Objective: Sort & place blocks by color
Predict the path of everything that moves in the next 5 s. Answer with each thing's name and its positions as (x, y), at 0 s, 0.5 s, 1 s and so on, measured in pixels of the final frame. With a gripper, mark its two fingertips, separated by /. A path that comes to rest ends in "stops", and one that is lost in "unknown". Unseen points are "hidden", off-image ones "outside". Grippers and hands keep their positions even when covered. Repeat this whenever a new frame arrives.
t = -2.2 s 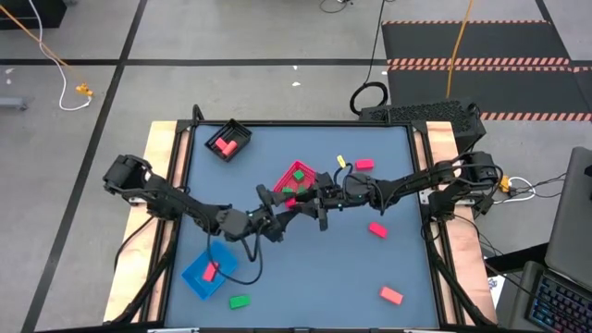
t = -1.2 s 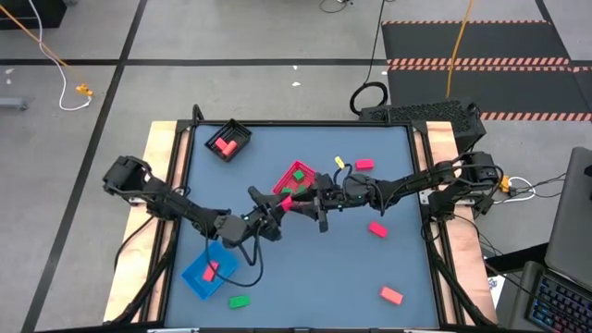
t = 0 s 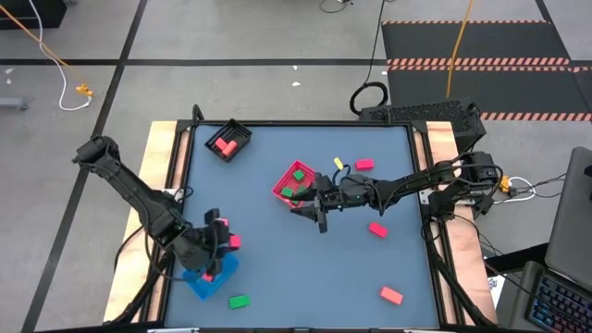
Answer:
red block: (233, 241) (219, 258) (219, 261) stops
salmon block: (218, 223) (218, 223) hidden hidden hidden hidden (230, 218) (243, 198) (243, 159) (235, 138) (238, 141)
robot's left gripper: (238, 240)/(238, 249) (219, 245)/(220, 261) (218, 216)/(225, 235) (210, 208)/(216, 221) (212, 217)/(214, 229) (215, 214)/(217, 224) (226, 217)/(227, 223) (243, 214)/(244, 220) (240, 158)/(244, 163) (223, 133)/(228, 137) (220, 131)/(231, 139)

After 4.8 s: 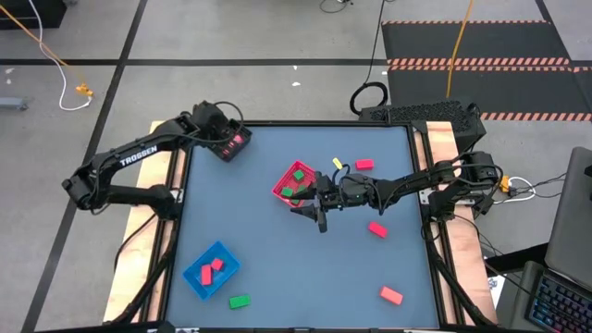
robot's left gripper: (221, 132)/(230, 138) (234, 144)/(244, 154) (253, 197)/(256, 212) (252, 247)/(250, 266) (249, 280)/(248, 300) (232, 294)/(236, 313) (233, 293)/(236, 311) (233, 295)/(236, 306) (252, 301)/(253, 310) (274, 235)/(274, 244) (285, 186)/(284, 194)
robot's right gripper: (290, 209)/(290, 198) (290, 209)/(290, 198) (290, 209)/(290, 198) (290, 209)/(290, 198) (291, 217)/(291, 206) (293, 228)/(292, 217) (297, 244)/(295, 232) (299, 249)/(297, 238) (299, 250)/(297, 238) (305, 245)/(303, 234) (314, 224)/(315, 213)

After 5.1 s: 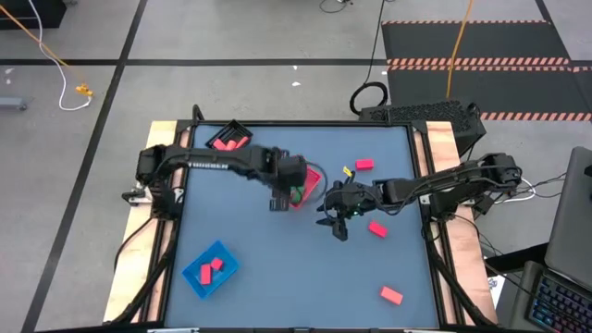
red block: (377, 229) (377, 229) (377, 229) (377, 229) (377, 229) hidden hidden hidden hidden (338, 228) (323, 228)
robot's left gripper: (288, 182)/(288, 189) (286, 169)/(287, 178) (288, 166)/(290, 184) (286, 169)/(287, 189) (278, 179)/(279, 199) (278, 185)/(279, 206) (277, 186)/(279, 206) (276, 187)/(277, 207) (276, 189)/(277, 209) (277, 187)/(277, 208) (287, 199)/(284, 220)
robot's right gripper: (316, 221)/(316, 210) (323, 203)/(324, 191) (326, 191)/(328, 180) (330, 198)/(332, 187) (348, 206)/(351, 196) (372, 232)/(377, 222) (383, 237)/(387, 226) (379, 234)/(383, 224) (379, 232)/(382, 226) (348, 234)/(349, 227) (318, 228)/(317, 222)

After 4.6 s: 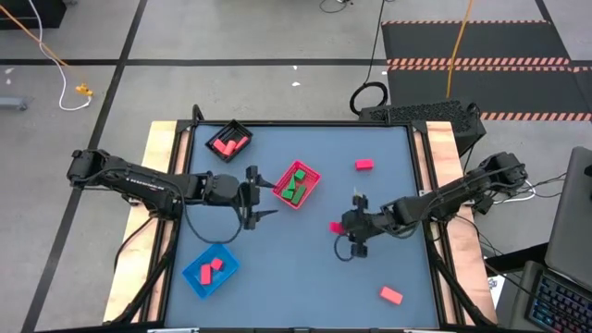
red block: (338, 228) (320, 228) (302, 228) (297, 227) (292, 227) (290, 228) (282, 228) (254, 248) (243, 261) stops
robot's left gripper: (279, 188)/(278, 211) (289, 201)/(285, 222) (294, 210)/(288, 232) (293, 218)/(285, 239) (294, 225)/(291, 233) (292, 228)/(291, 232) (281, 225)/(280, 229) (250, 232)/(249, 237) (236, 248)/(235, 252) (244, 231)/(244, 238) (251, 219)/(252, 233)
robot's right gripper: (341, 232)/(341, 225) (316, 228)/(314, 223) (306, 234)/(303, 229) (297, 232)/(294, 229) (297, 231)/(294, 227) (294, 229)/(290, 221) (302, 231)/(298, 219) (308, 212)/(309, 197) (324, 189)/(329, 174) (337, 177)/(344, 162) (363, 168)/(369, 153)

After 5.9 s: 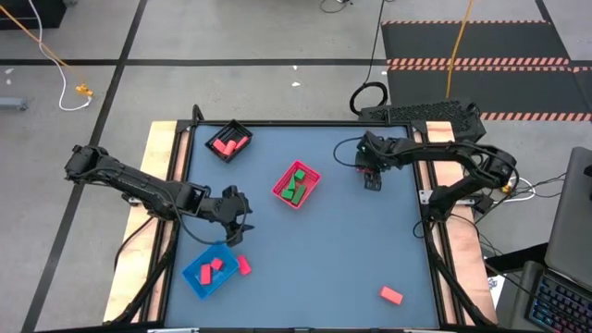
red block: (365, 166) (353, 170) (340, 174) (324, 187) (307, 200) (302, 205) (301, 208) (296, 210) (287, 216) (261, 238) (235, 261)
robot's left gripper: (253, 213)/(255, 227) (255, 209)/(257, 224) (272, 183)/(274, 199) (286, 185)/(289, 203) (295, 193)/(296, 211) (297, 198)/(297, 217) (304, 196)/(306, 213) (305, 203)/(306, 212) (291, 210)/(291, 219) (239, 241)/(239, 249) (221, 254)/(221, 268)
robot's right gripper: (365, 175)/(367, 162) (363, 175)/(365, 169) (343, 179)/(343, 172) (310, 201)/(309, 193) (302, 207)/(302, 199) (302, 207)/(301, 199) (300, 211)/(299, 203) (300, 211)/(299, 199) (302, 202)/(304, 185) (303, 199)/(305, 183) (303, 190)/(306, 174)

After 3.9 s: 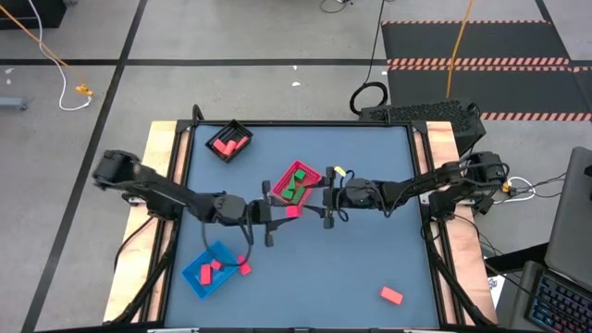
red block: (292, 212) (266, 234) (240, 256) (219, 274) (219, 274) (218, 274) (217, 273) stops
robot's left gripper: (298, 207)/(299, 216) (247, 233)/(247, 241) (220, 257)/(220, 267) (231, 244)/(230, 263) (240, 245)/(241, 258) (248, 258)/(250, 269) (248, 262)/(243, 273) (253, 263)/(246, 274) (246, 264)/(238, 274) stops
robot's right gripper: (301, 204)/(302, 187) (303, 201)/(305, 184) (303, 191)/(306, 175) (302, 188)/(306, 172) (304, 190)/(307, 175) (305, 199)/(308, 183) (305, 204)/(307, 188) stops

